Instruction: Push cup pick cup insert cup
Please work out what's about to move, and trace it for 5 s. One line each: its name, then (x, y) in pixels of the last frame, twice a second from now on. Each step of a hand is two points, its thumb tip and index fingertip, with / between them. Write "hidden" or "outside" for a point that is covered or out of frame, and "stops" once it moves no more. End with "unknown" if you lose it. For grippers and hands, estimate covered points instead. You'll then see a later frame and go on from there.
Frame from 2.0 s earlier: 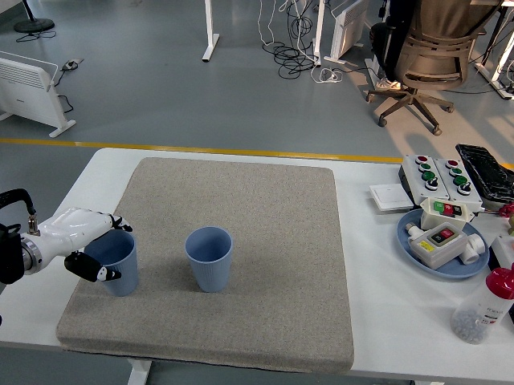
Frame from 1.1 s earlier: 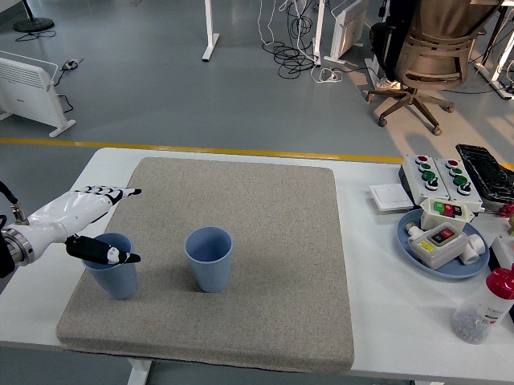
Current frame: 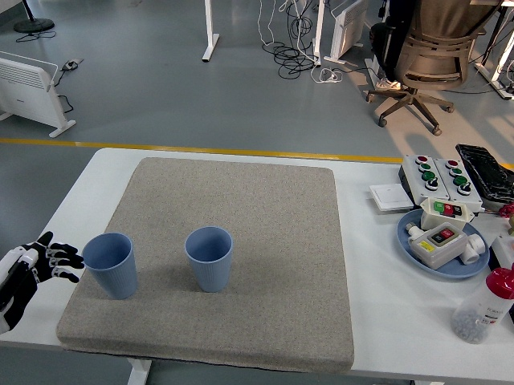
white and black robot hand: (51, 233)/(77, 251) (58, 255)/(84, 274) (0, 241)/(30, 233) (0, 246)/(18, 224) (0, 248)/(17, 227) (0, 248)/(17, 227) (0, 246)/(16, 225) (0, 242)/(19, 229) (2, 238)/(35, 245) (0, 249)/(22, 241) (0, 247)/(18, 238)
human hand on the right: outside outside outside outside outside outside outside outside outside (59, 100)/(66, 98) (151, 156)/(180, 168)

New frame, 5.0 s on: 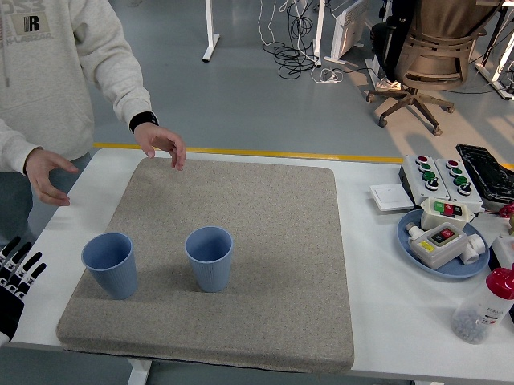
white and black robot hand: (0, 247)/(18, 238) (0, 245)/(15, 237) (0, 244)/(14, 235) (0, 242)/(17, 232) (2, 233)/(21, 232) (0, 242)/(28, 233) (6, 255)/(43, 248) (55, 262)/(84, 280) (85, 269)/(109, 290) (98, 269)/(119, 289) (103, 265)/(124, 285)
human hand on the left: (77, 170)/(68, 203) (114, 217)/(91, 245) outside outside outside outside outside outside outside outside outside
human hand on the right: (151, 156)/(180, 168) (186, 239)/(242, 254) (102, 186)/(114, 201) (0, 164)/(1, 177) (2, 129)/(8, 122) outside outside outside outside outside outside

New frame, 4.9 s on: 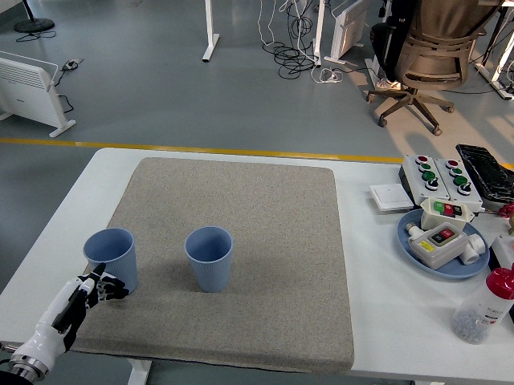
blue ribbed cup: (112, 261) (113, 259) (116, 251) (122, 240) (128, 226) (134, 213) (134, 210) stops
white and black robot hand: (103, 265)/(124, 285) (105, 265)/(125, 286) (108, 256)/(128, 275) (116, 241)/(135, 261) (120, 223)/(140, 241) (128, 206)/(146, 225) (125, 202)/(144, 220) (129, 187)/(143, 205) (169, 202)/(177, 187) (213, 268)/(232, 206) (213, 275)/(239, 227)

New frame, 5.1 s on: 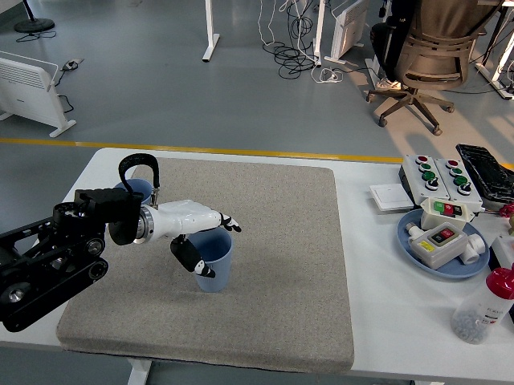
blue ribbed cup: (210, 258) (208, 258) (186, 193) (154, 163) (131, 164) (128, 169) (129, 183) (132, 200) stops
white and black robot hand: (214, 275)/(240, 230) (212, 275)/(234, 240) (191, 210)/(211, 174) (162, 177)/(177, 142) (141, 175)/(153, 143) (137, 179)/(148, 147) (135, 182)/(143, 142) (126, 143)/(115, 96) (88, 58)/(61, 30) (6, 69)/(26, 66) (10, 178)/(35, 170)

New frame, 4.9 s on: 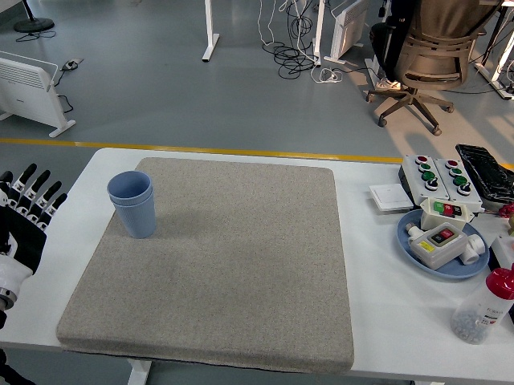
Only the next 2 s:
white and black robot hand: (10, 173)/(35, 165) (12, 199)/(38, 190) (14, 210)/(39, 201) stops

